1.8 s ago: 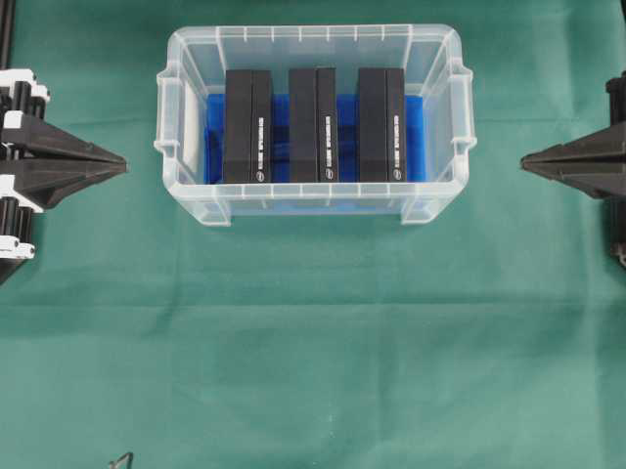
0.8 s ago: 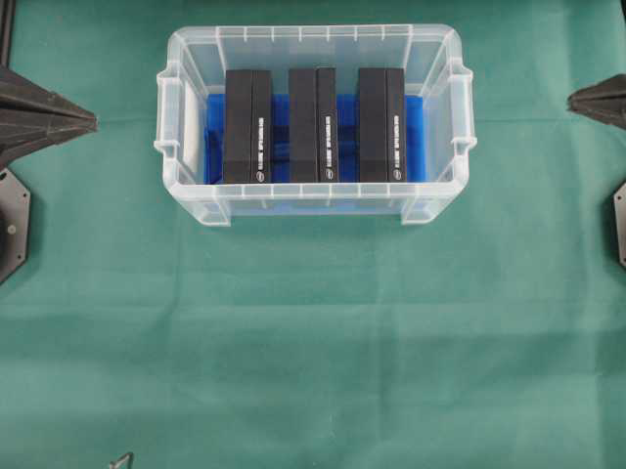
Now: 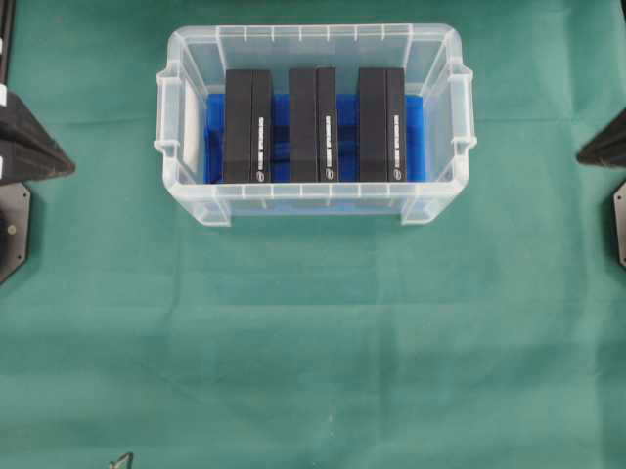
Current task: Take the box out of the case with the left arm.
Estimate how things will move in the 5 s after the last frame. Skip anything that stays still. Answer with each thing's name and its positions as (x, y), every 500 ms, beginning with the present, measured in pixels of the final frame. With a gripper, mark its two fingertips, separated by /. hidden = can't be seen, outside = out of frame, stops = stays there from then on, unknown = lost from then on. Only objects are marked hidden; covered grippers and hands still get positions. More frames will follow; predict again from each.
left gripper: (74, 165)/(74, 171) (42, 178)/(42, 183) outside outside outside (0, 98)/(24, 102) (0, 105)/(57, 107) (0, 102)/(65, 105) (38, 86)/(131, 89) (139, 81)/(241, 84) (228, 81)/(329, 89)
right gripper: (577, 154)/(577, 160) (604, 168)/(604, 174) (604, 167)/(604, 173) (604, 167)/(604, 173) (604, 165)/(604, 170) (604, 162)/(604, 168) stops

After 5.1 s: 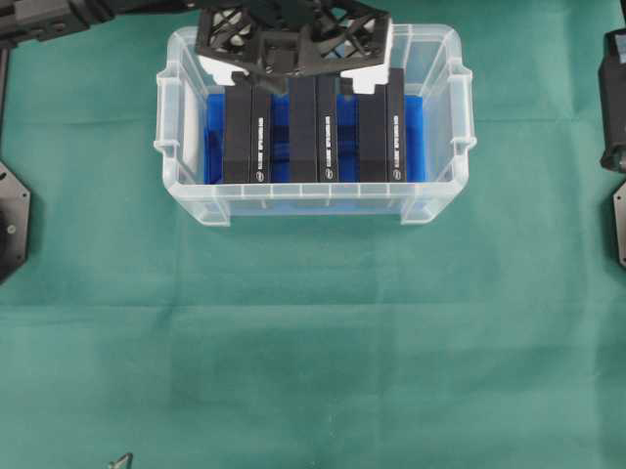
left gripper: (245, 81)/(344, 90) (254, 81)/(353, 92) (254, 81)/(352, 92) (254, 82)/(352, 93) (255, 91)/(350, 101) (262, 113)/(346, 122) (264, 128)/(339, 132) (267, 131)/(339, 133) (269, 133)/(340, 135) (272, 131)/(341, 132) (284, 120)/(345, 121)

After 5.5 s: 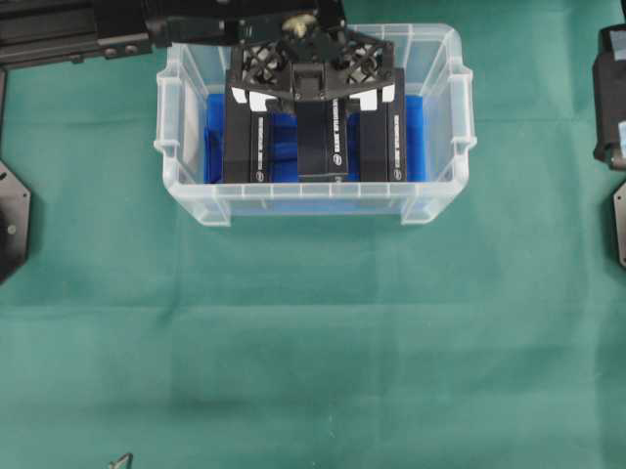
black camera box: (322, 118) (328, 88) (316, 75) (317, 75) (318, 77) (324, 137) (327, 192) (324, 238) (322, 284) (317, 299) (313, 315)
left gripper: (294, 110)/(348, 109) (292, 59)/(357, 57) (279, 41)/(347, 37) (280, 41)/(348, 37) (281, 42)/(349, 39) (290, 115)/(357, 113) (295, 179)/(361, 179) (293, 231)/(357, 231) (291, 283)/(354, 283) (289, 299)/(346, 298) (288, 316)/(338, 314)

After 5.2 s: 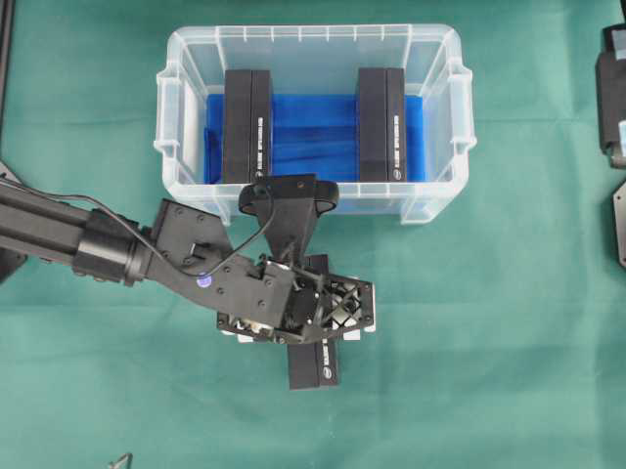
left gripper: (288, 322)/(335, 320) (281, 324)/(341, 325) (278, 326)/(348, 328) (269, 320)/(349, 324) (244, 311)/(339, 316) (188, 305)/(289, 309) (90, 290)/(190, 296) (0, 270)/(80, 275) (0, 230)/(79, 233) (0, 152)/(84, 156) (0, 115)/(84, 119)
right gripper: (601, 148)/(611, 160) (601, 147)/(611, 160) (602, 147)/(612, 158) (603, 147)/(613, 157) (605, 147)/(613, 157) (605, 147)/(614, 157) (604, 142)/(612, 155) (599, 135)/(608, 155) stops

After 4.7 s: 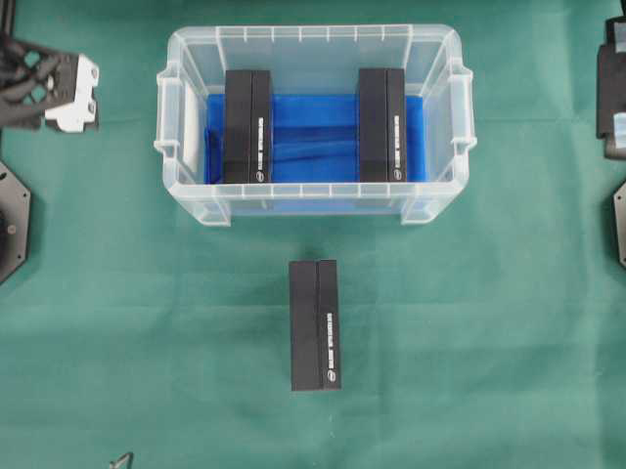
left gripper: (0, 121)/(86, 125) (0, 110)/(82, 114) (5, 102)/(102, 105) (116, 87)/(212, 92) (176, 92)/(271, 103) (176, 93)/(270, 104) (175, 93)/(269, 105) (175, 94)/(269, 106) (176, 98)/(269, 110) (188, 118)/(271, 128) (197, 135)/(273, 143)

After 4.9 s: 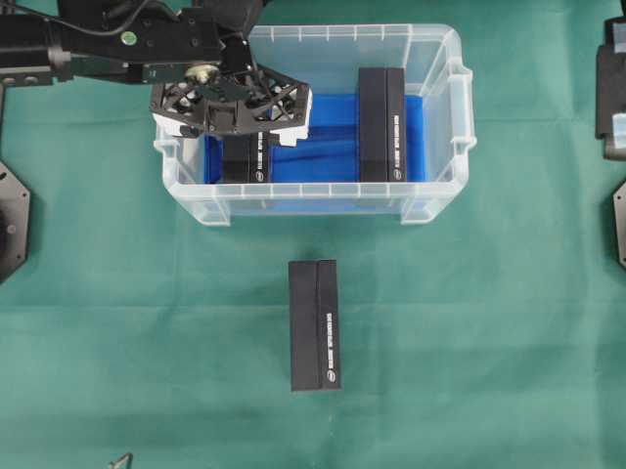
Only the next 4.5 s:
black camera box: (247, 129) (247, 129) (248, 129) (255, 130) (261, 131) (260, 121) (248, 99) (240, 90) stops
left gripper: (197, 134)/(273, 142) (201, 140)/(274, 147) (206, 143)/(277, 149) (217, 141)/(283, 145) (228, 140)/(290, 142) (224, 119)/(284, 119) (202, 83)/(265, 80) (191, 70)/(256, 67) stops

